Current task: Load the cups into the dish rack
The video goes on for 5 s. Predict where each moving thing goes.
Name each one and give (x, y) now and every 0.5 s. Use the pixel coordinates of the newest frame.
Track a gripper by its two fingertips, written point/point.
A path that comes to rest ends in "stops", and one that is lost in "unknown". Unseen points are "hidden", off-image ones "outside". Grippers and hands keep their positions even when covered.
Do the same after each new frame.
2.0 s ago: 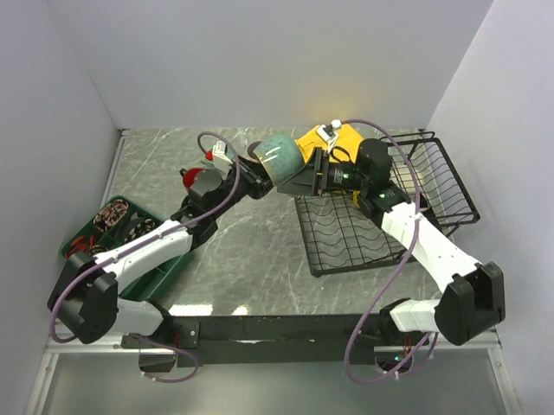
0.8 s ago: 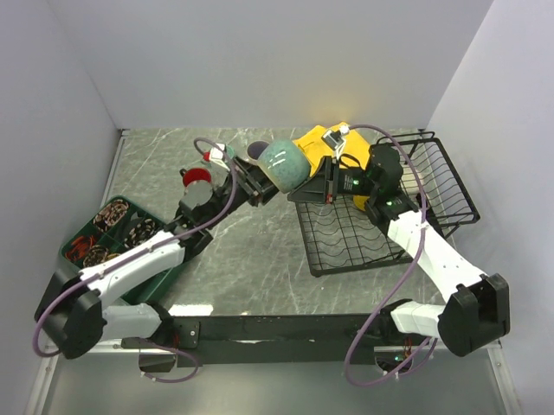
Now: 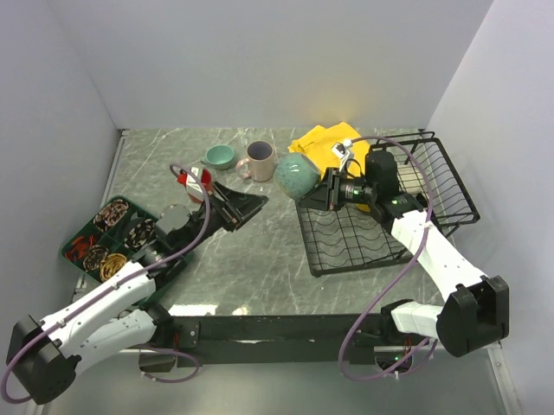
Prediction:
speckled green mug: (298, 176) (315, 182) (319, 190) (316, 196) (316, 200) (320, 199) (325, 199) (328, 200) (334, 206) (338, 204) (343, 203)
robot's left gripper: (260, 206)/(266, 197) (243, 219)/(250, 210) (234, 226)/(240, 216) (230, 229)/(237, 219) (228, 230)/(235, 220) (228, 232)/(235, 221) (227, 232)/(234, 221) (224, 235)/(233, 224) (221, 235)/(230, 224) (218, 235)/(227, 224) (215, 229)/(231, 217)
robot's right gripper: (299, 202)/(302, 202) (314, 206)/(318, 207) (321, 211)/(326, 212) (324, 210)/(329, 210) (326, 213)/(331, 211) (332, 214)/(336, 211) (334, 219)/(347, 212) (326, 210)/(342, 196) (307, 212)/(314, 206) (319, 210)/(326, 205) (308, 205)/(318, 194)

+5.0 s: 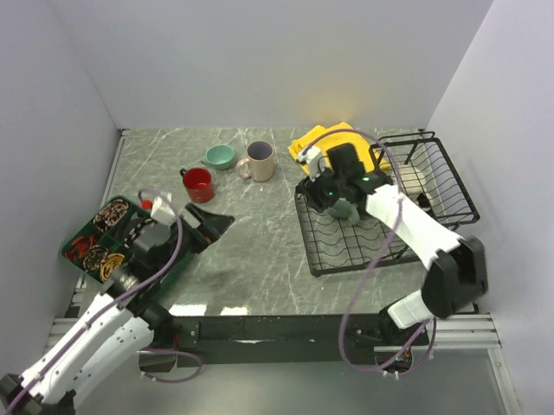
red mug with black handle: (198, 184) (198, 184) (198, 184) (198, 184) (198, 184) (203, 183) (210, 181) (246, 184) (279, 194) (283, 192) (291, 189)
robot's left gripper: (215, 229)/(231, 217) (184, 199)/(202, 182) (178, 191)/(191, 175) (179, 195)/(193, 181) (180, 196)/(193, 184) (186, 190)/(191, 186) (198, 188)/(199, 188) (262, 190)/(262, 190) (275, 184)/(275, 185) (280, 180)/(280, 181) (288, 178)/(288, 179)
robot's right gripper: (308, 205)/(318, 194) (313, 209)/(327, 181) (318, 227)/(328, 202) (321, 229)/(330, 203) (322, 228)/(332, 202) (323, 228)/(333, 202) (324, 229)/(333, 203) (315, 203)/(321, 181) (302, 195)/(300, 184) (309, 209)/(298, 196) (307, 205)/(296, 193)

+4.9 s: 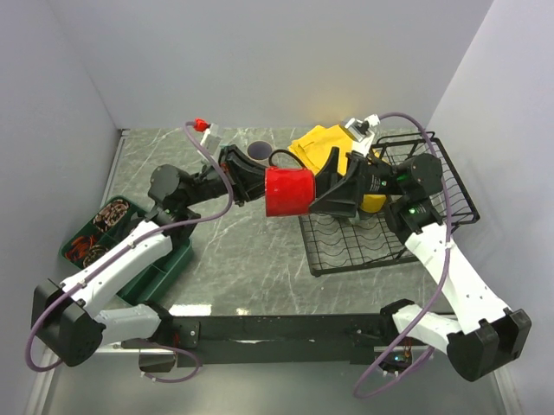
red mug with black handle: (290, 189) (299, 188) (302, 184) (302, 185) (305, 187) (305, 189) (308, 195) (323, 209) (335, 222) (332, 224) (321, 215)
robot's left gripper: (287, 178)/(287, 179) (294, 177)/(294, 178) (299, 174)/(299, 175) (300, 173)/(301, 177) (297, 172)/(303, 184) (259, 171)/(273, 191) (233, 194)/(250, 211) (228, 202)/(245, 218) (227, 206)/(244, 221) (223, 208)/(241, 223) (216, 210)/(235, 226)
robot's right gripper: (308, 207)/(297, 194) (304, 199)/(294, 191) (304, 195)/(295, 188) (304, 198)/(296, 190) (308, 198)/(300, 189) (305, 201)/(304, 192) (304, 206)/(316, 196) (318, 220)/(338, 209) (332, 233)/(354, 220) (323, 230)/(344, 216) (309, 219)/(331, 206)

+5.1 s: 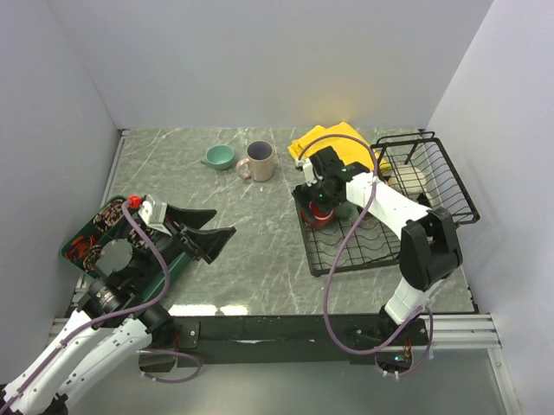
red mug with black handle: (319, 213) (319, 210) (316, 200) (316, 199) (318, 199) (319, 202) stops
robot's left gripper: (216, 211)/(234, 226) (216, 212)/(235, 227) (216, 213)/(235, 228) (216, 214)/(234, 229) (215, 214)/(233, 229) (216, 216)/(234, 230) (216, 216)/(234, 231) (215, 216)/(232, 231) (214, 217)/(232, 231) (215, 216)/(234, 230) (226, 184)/(250, 182)
robot's right gripper: (309, 220)/(330, 206) (308, 218)/(330, 204) (306, 208)/(327, 193) (305, 207)/(326, 192) (307, 209)/(327, 193) (311, 212)/(329, 194) (312, 215)/(330, 197) (310, 216)/(328, 198) (309, 209)/(327, 190) (307, 198)/(326, 179) (316, 197)/(334, 174)

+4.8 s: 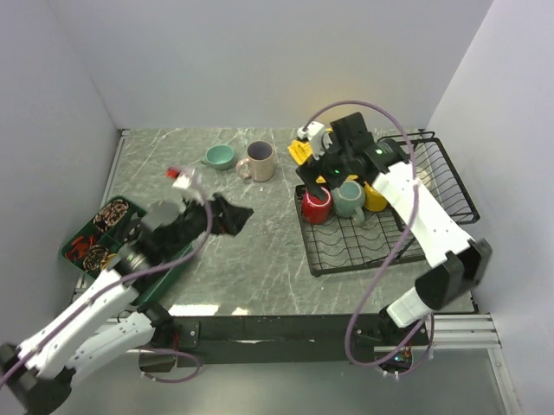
tall pale pink mug: (259, 162) (259, 162) (259, 162) (260, 163) (262, 163) (256, 161) (237, 127) (249, 127) (257, 135) (260, 137) (263, 146)
robot's left gripper: (227, 204)/(250, 208) (230, 160)/(254, 153) (239, 150)/(254, 147) (245, 156)/(259, 156) (254, 160)/(256, 160) (245, 163)/(247, 161) (233, 126)/(233, 124) (248, 132)/(248, 130) (262, 143)/(261, 141) (267, 145)/(266, 142) (270, 148)/(267, 142)
robot's right gripper: (310, 193)/(329, 171) (322, 206)/(338, 182) (324, 210)/(338, 184) (323, 215)/(335, 188) (323, 217)/(334, 190) (310, 218)/(318, 193) (284, 191)/(294, 170) (262, 174)/(268, 162) (262, 172)/(263, 161) (260, 168)/(261, 164) (263, 169)/(263, 166)

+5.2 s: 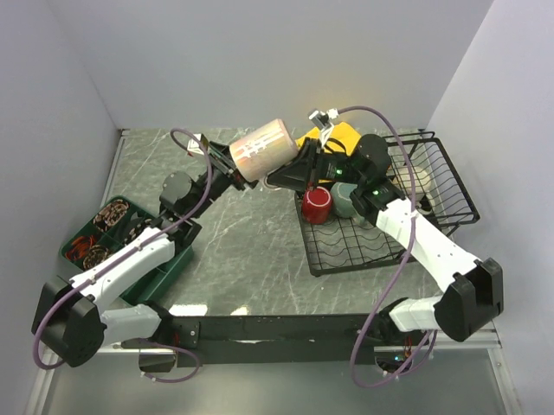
tall pale pink mug: (264, 152) (283, 162) (291, 178) (304, 194) (317, 209) (330, 218) (336, 221) (345, 221) (350, 221) (353, 225) (352, 227)
robot's left gripper: (271, 158)/(266, 146) (267, 182)/(261, 165) (268, 206)/(266, 188) (256, 214)/(255, 198) (243, 222)/(243, 207) (237, 227)/(238, 213) (236, 231)/(237, 218) (227, 236)/(236, 224) (216, 236)/(228, 228) (213, 241)/(225, 234) (211, 246)/(223, 238)
robot's right gripper: (267, 179)/(268, 176) (286, 187)/(287, 184) (295, 200)/(297, 197) (309, 215)/(312, 211) (323, 228)/(327, 224) (337, 236)/(341, 232) (344, 240)/(348, 236) (352, 237)/(356, 233) (358, 238)/(363, 234) (360, 241)/(365, 237) (361, 244)/(366, 240)

